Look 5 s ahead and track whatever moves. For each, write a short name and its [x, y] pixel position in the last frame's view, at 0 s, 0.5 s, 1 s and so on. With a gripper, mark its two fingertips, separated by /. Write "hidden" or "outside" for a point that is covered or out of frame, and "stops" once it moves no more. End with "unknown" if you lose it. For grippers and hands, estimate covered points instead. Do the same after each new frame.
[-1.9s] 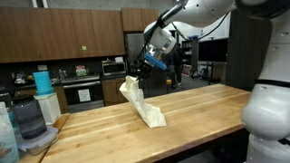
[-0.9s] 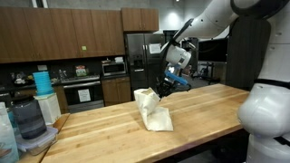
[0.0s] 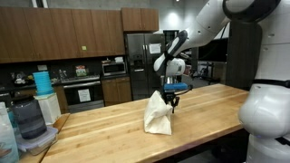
gripper: [173, 113]/[167, 114] [178, 109]/[166, 113] [177, 102]/[164, 107] [177, 91]/[163, 95] [170, 82]/[157, 85] [156, 90]/[150, 90] [155, 100]/[155, 100] [159, 106]/[158, 106] [160, 110]/[160, 110] [160, 114]/[160, 114] [154, 107]/[151, 107]

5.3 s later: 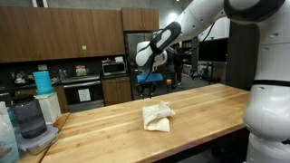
cream cloth: [158, 117] [158, 117] [158, 117] [158, 118] [158, 117] [158, 115] [158, 114] [155, 112] [153, 112] stops
gripper: [150, 99]/[143, 99] [146, 98]/[142, 98] [150, 104]/[149, 104] [156, 112]/[153, 112] [161, 115]/[155, 116] [165, 114]/[158, 117] [164, 111]/[157, 114] [161, 110]/[153, 113] [147, 110]/[138, 111] [140, 109]/[129, 109] [147, 94]/[135, 95]

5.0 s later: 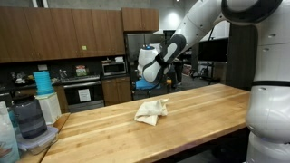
cream cloth: [151, 112] [151, 112] [151, 112] [149, 113] [145, 114] [142, 116] stops
gripper: [147, 94]/[135, 95] [158, 96]/[146, 99] [165, 106]/[153, 108] [159, 114]/[146, 115] [149, 118]/[136, 116] [149, 107]/[136, 108] [150, 96]/[137, 99] [152, 104]/[139, 107] [155, 110]/[143, 113] [154, 109]/[142, 112] [145, 101]/[132, 103]

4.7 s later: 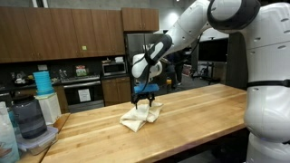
gripper: [150, 107]/[137, 109] [144, 99]/[132, 100] [147, 101]/[135, 102] [150, 109]/[138, 110] [148, 105]/[136, 106] [147, 96]/[134, 98] [146, 106]/[134, 107] [153, 111]/[141, 113] [159, 111]/[147, 115] [153, 105]/[141, 108] [150, 96]/[137, 99]

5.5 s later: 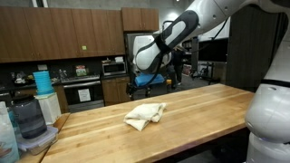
gripper: [146, 97]/[132, 100] [148, 100]/[134, 103] [149, 102]/[135, 105] [150, 104]/[137, 107] [148, 108]/[135, 110] [147, 107]/[134, 109] [148, 107]/[135, 108] [148, 111]/[136, 112] [145, 117]/[132, 118] [148, 115]/[135, 119] [153, 103]/[143, 109]

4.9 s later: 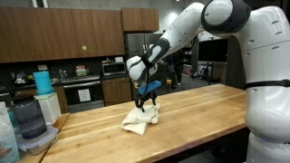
cream cloth: [140, 119] [140, 119] [140, 119] [139, 121] [135, 127] [135, 127] [137, 127] [138, 126] [141, 124] [144, 119] [148, 115]
gripper: [154, 106]/[144, 112] [147, 101]/[136, 106] [149, 105]/[137, 108] [150, 112]/[138, 114] [145, 118]/[132, 119] [135, 109]/[123, 109] [131, 116]/[117, 114] [146, 119]/[133, 121] [154, 116]/[141, 120] [160, 107]/[149, 111] [148, 103]/[136, 104]

